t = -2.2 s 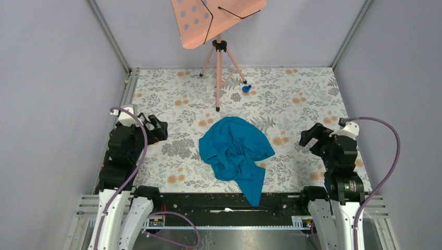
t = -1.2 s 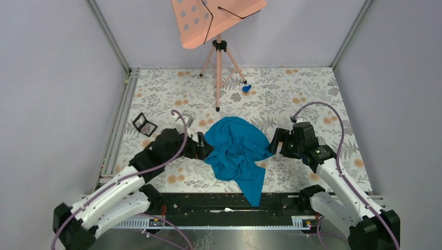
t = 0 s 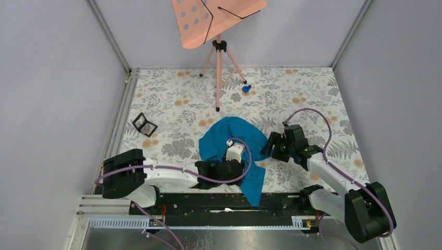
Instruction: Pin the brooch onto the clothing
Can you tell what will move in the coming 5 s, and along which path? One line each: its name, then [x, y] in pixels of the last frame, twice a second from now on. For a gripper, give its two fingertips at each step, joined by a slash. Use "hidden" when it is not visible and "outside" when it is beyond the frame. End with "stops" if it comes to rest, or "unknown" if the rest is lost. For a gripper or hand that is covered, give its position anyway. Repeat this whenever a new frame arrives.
blue t-shirt: [236, 153] [236, 153] [244, 142] [250, 138] [245, 150] [243, 156] [243, 156] [243, 156] [243, 156] [242, 156] [236, 148]
robot's left gripper: [236, 172]/[244, 175] [237, 176]/[237, 176] [218, 152]/[218, 152] [185, 115]/[185, 115] [193, 123]/[193, 123] [196, 129]/[197, 129] [199, 132]/[199, 132] [200, 133]/[200, 133] [199, 132]/[199, 132] [197, 129]/[197, 130] [192, 127]/[193, 127]
robot's right gripper: [261, 152]/[271, 156] [260, 152]/[267, 155] [266, 131]/[266, 131] [302, 110]/[302, 110] [293, 136]/[295, 137] [273, 149]/[288, 152] [264, 155]/[277, 157] [255, 155]/[268, 156] [223, 163]/[234, 157] [219, 164]/[230, 155] [235, 148]/[235, 148]

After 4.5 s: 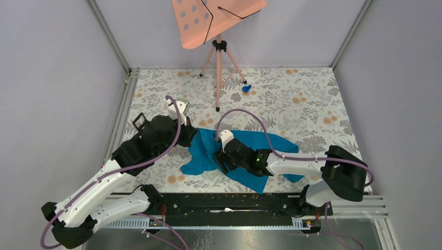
blue t-shirt: [242, 156] [236, 148] [232, 142] [230, 137] [249, 151] [249, 153] [248, 153] [247, 153] [246, 153] [244, 147] [238, 115]
robot's left gripper: [197, 130]/[197, 130] [193, 127]/[193, 127] [178, 90]/[178, 90] [188, 90]/[188, 90] [230, 115]/[230, 115] [212, 111]/[231, 116] [209, 140]/[224, 141] [212, 141]/[225, 141] [220, 141]/[223, 142] [206, 122]/[206, 122] [164, 81]/[164, 81]
robot's right gripper: [219, 165]/[230, 155] [235, 148]/[235, 148] [274, 110]/[274, 110] [281, 109]/[281, 109] [279, 123]/[279, 123] [265, 128]/[283, 129] [268, 148]/[284, 150] [267, 150]/[282, 153] [272, 152]/[283, 154] [291, 127]/[291, 127] [330, 90]/[330, 90]

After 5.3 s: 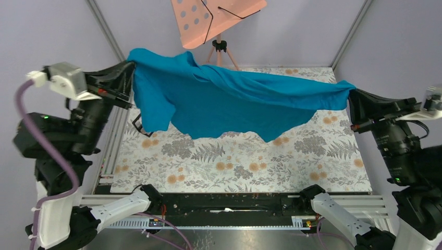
blue t-shirt: [226, 96] [244, 123] [273, 148] [273, 150] [273, 150] [274, 150] [273, 149] [271, 146] [270, 144] stops
robot's left gripper: [136, 59]/[136, 59] [192, 56]/[192, 56] [227, 100]/[243, 106] [230, 125]/[246, 129] [230, 134]/[242, 135] [235, 127]/[246, 128] [235, 130]/[241, 131] [235, 126]/[235, 126] [230, 122]/[230, 122] [225, 111]/[238, 113] [232, 104]/[243, 106]
robot's right gripper: [348, 84]/[348, 84] [339, 88]/[339, 88] [317, 110]/[334, 118] [284, 120]/[299, 124] [280, 130]/[293, 132] [282, 128]/[292, 129] [289, 126]/[289, 126] [302, 99]/[302, 99] [302, 90]/[303, 90] [297, 98]/[313, 98] [295, 121]/[312, 125]

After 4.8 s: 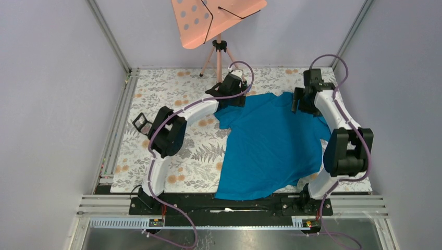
robot's left gripper: [231, 100]/[243, 101] [235, 104]/[245, 105] [239, 106]/[247, 106] [240, 105]/[240, 105] [234, 102]/[235, 102] [233, 103]/[245, 102] [234, 106]/[249, 110] [178, 122]/[196, 120] [140, 135]/[154, 123] [142, 138]/[151, 129] [140, 136]/[149, 127]
robot's right gripper: [296, 113]/[314, 116] [293, 126]/[310, 130] [292, 126]/[309, 130] [292, 125]/[309, 130] [292, 126]/[309, 131] [292, 127]/[309, 132] [289, 129]/[307, 135] [283, 130]/[299, 135] [279, 132]/[295, 136] stops

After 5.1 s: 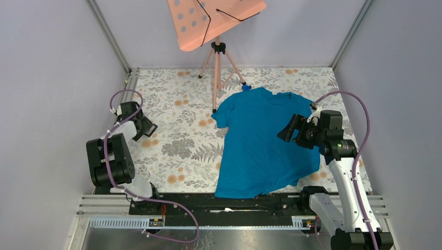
robot's left gripper: [141, 135]/[149, 127] [141, 134]/[147, 129] [142, 133]/[145, 130] [140, 131]/[144, 127] [141, 137]/[148, 130] [143, 134]/[146, 131] [142, 129]/[143, 129] [150, 121]/[150, 121] [189, 125]/[189, 125] [231, 149]/[231, 149] [238, 148]/[238, 148]
robot's right gripper: [278, 134]/[293, 139] [278, 135]/[293, 139] [278, 135]/[293, 139] [278, 136]/[293, 141] [278, 137]/[292, 141] [277, 137]/[292, 142] [277, 138]/[292, 142] [277, 138]/[291, 143] [272, 136]/[283, 142] [262, 138]/[270, 146] [254, 141]/[261, 150]

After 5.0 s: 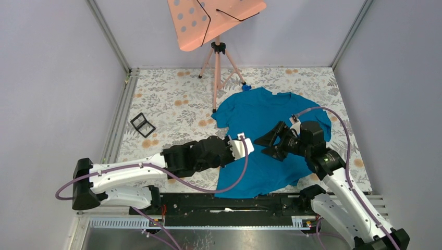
round white brooch: hidden hidden hidden hidden hidden [255, 131] [250, 137] [248, 139] [247, 139] [240, 139] [235, 147]
robot's left gripper: [238, 148]/[238, 148] [239, 151]/[239, 151] [237, 150]/[237, 150] [238, 153]/[238, 154] [233, 143]/[242, 163] [227, 132]/[241, 145] [237, 139]/[244, 149] [242, 141]/[244, 145] [246, 141]/[247, 141] [241, 140]/[241, 140] [231, 154]/[231, 155]
robot's right gripper: [254, 141]/[261, 150] [249, 137]/[254, 145] [240, 143]/[244, 148] [239, 147]/[239, 148] [242, 142]/[242, 142] [256, 129]/[256, 129] [251, 135]/[251, 135] [250, 136]/[250, 136] [248, 136]/[248, 136] [248, 141]/[251, 139] [248, 150]/[252, 144]

